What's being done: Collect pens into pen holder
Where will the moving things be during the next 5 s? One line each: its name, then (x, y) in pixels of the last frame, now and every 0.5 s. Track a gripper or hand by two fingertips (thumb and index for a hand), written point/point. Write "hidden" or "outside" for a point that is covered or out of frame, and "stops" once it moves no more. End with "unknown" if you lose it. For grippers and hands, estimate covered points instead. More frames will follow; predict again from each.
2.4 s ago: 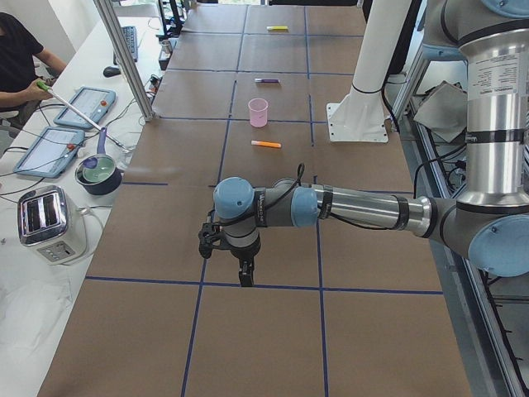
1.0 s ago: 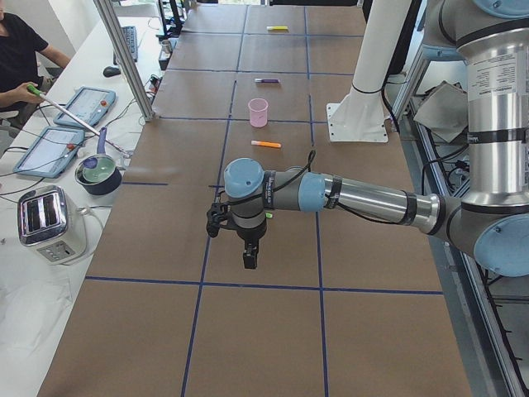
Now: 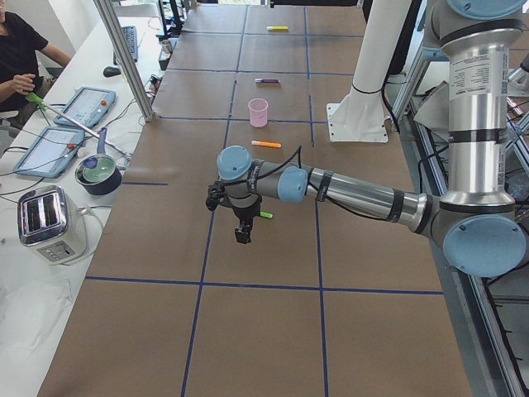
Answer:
green pen: (256, 213) (256, 213) (256, 213) (256, 213) (256, 213) (254, 209) (253, 180) (254, 130) (255, 101) (259, 91) (259, 98)
hand on the left: (35, 76)/(34, 86) (42, 67)/(45, 75) (49, 58)/(55, 64) (55, 53)/(63, 57) (57, 58)/(65, 61) stops
robot's left gripper: (247, 241)/(256, 217) (248, 217)/(257, 197) (248, 218)/(256, 200) (247, 221)/(254, 203) (246, 220)/(253, 204) (249, 213)/(251, 210) (242, 184)/(244, 181) (246, 126)/(248, 123) (251, 93)/(253, 91) stops

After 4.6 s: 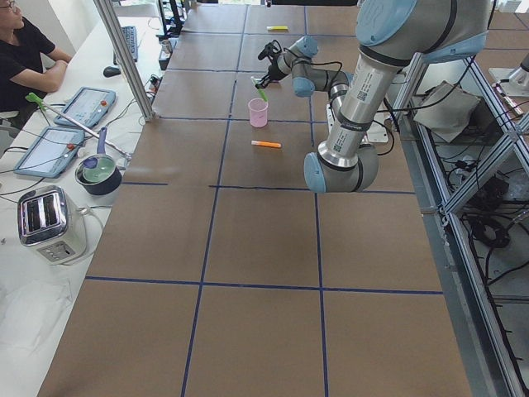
green pen: (260, 89) (258, 100) (257, 111) hidden hidden hidden hidden hidden hidden hidden hidden
yellow pen: (277, 28) (277, 28) (277, 28) (277, 28) (277, 28) (277, 28) (277, 28) (277, 28) (277, 28) (272, 24) (266, 22)
robot's left gripper: (257, 88)/(258, 86) (253, 90)/(254, 88) (249, 95)/(252, 91) (241, 100)/(248, 91) (230, 129)/(237, 119) (224, 153)/(232, 142) (225, 157)/(233, 147) (225, 156)/(234, 146) (225, 156)/(234, 145) (224, 155)/(233, 145) (221, 169)/(232, 159)
robot's right gripper: (268, 7)/(267, 2) (268, 7)/(267, 2) (268, 7)/(267, 2) (270, 13)/(270, 8) (275, 21)/(274, 15) (276, 27)/(276, 21) (272, 29)/(272, 24) (273, 30)/(273, 26) (274, 30)/(274, 28) (272, 28)/(272, 27) (263, 22)/(262, 21)

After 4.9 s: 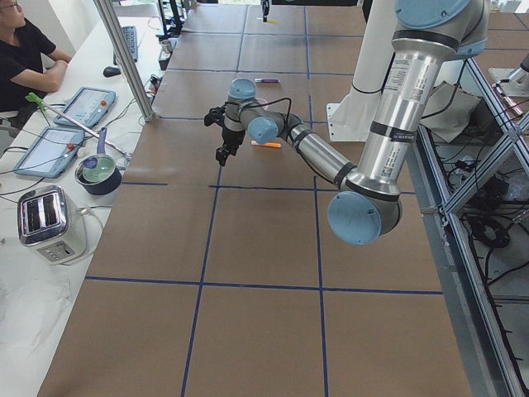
yellow pen: (268, 20) (254, 34) (245, 66) (247, 76) (250, 86) (255, 103) hidden hidden hidden hidden hidden
robot's left gripper: (222, 166)/(232, 156) (215, 192)/(228, 183) (214, 202)/(228, 192) (213, 203)/(228, 193) (211, 203)/(226, 192) (210, 203)/(226, 191) (215, 195)/(228, 180) (241, 163)/(248, 147) (260, 148)/(264, 133) (259, 148)/(263, 137) (259, 149)/(263, 139)
robot's right gripper: (264, 22)/(263, 21) (249, 36)/(249, 35) (239, 66)/(239, 65) (242, 80)/(242, 80) (246, 85)/(246, 85) (250, 89)/(250, 88) (253, 85)/(253, 82) (248, 74)/(249, 71) (244, 51)/(246, 50) (245, 41)/(248, 40) (245, 40)/(248, 39)

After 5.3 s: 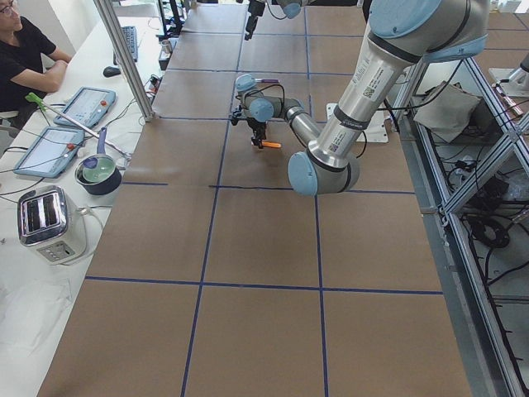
orange pen: (266, 144) (264, 139) (262, 133) (260, 124) (259, 111) (257, 99) (257, 98) (257, 105) hidden hidden hidden
robot's left gripper: (261, 149)/(264, 140) (263, 147)/(265, 142) (261, 143)/(262, 141) (248, 115)/(249, 112) (249, 97)/(250, 95) (253, 93)/(254, 91) (251, 95)/(252, 92) (250, 98)/(253, 90) (245, 102)/(251, 92) (241, 129)/(248, 118) (241, 136)/(248, 124)
robot's right gripper: (245, 40)/(248, 39) (245, 40)/(248, 39) (245, 40)/(248, 38) (245, 37)/(248, 36) (245, 36)/(248, 35) (245, 36)/(248, 35) (245, 36)/(248, 34) (245, 37)/(248, 35) (255, 56)/(258, 52) (268, 77)/(270, 69) (266, 81)/(267, 72)

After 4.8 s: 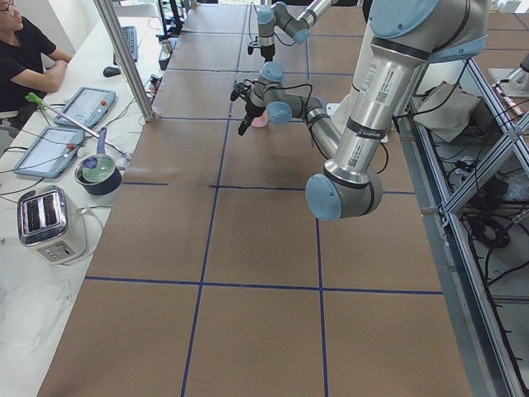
robot's left gripper: (240, 135)/(248, 123) (241, 136)/(248, 124) (241, 136)/(249, 124) (240, 135)/(248, 123) (241, 135)/(249, 123) (243, 132)/(251, 119) (243, 130)/(252, 117) (243, 130)/(252, 116) (244, 131)/(253, 117) (243, 132)/(252, 119) (228, 156)/(240, 145)
robot's right gripper: (268, 80)/(270, 71) (265, 83)/(267, 74) (266, 84)/(267, 77) (265, 83)/(266, 78) (262, 80)/(262, 79) (255, 71)/(256, 69) (256, 73)/(256, 72) (254, 81)/(254, 80) (254, 92)/(254, 90) (257, 94)/(256, 86) (253, 86)/(250, 75)

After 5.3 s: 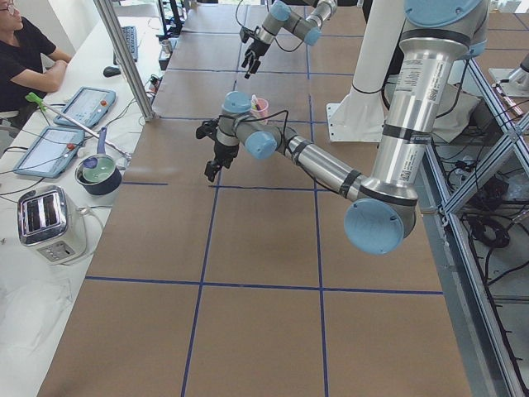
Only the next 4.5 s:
robot's left gripper: (211, 181)/(226, 168) (188, 229)/(206, 209) (202, 259)/(215, 232) (216, 272)/(225, 243) (226, 274)/(234, 245) (236, 279)/(242, 249) (238, 283)/(244, 253) (238, 282)/(243, 252) (236, 279)/(243, 249) (239, 283)/(245, 253)
robot's right gripper: (245, 78)/(242, 67) (234, 49)/(232, 41) (232, 20)/(229, 13) (235, 10)/(234, 4) (239, 10)/(238, 4) (245, 12)/(244, 6) (249, 12)/(248, 6) stops

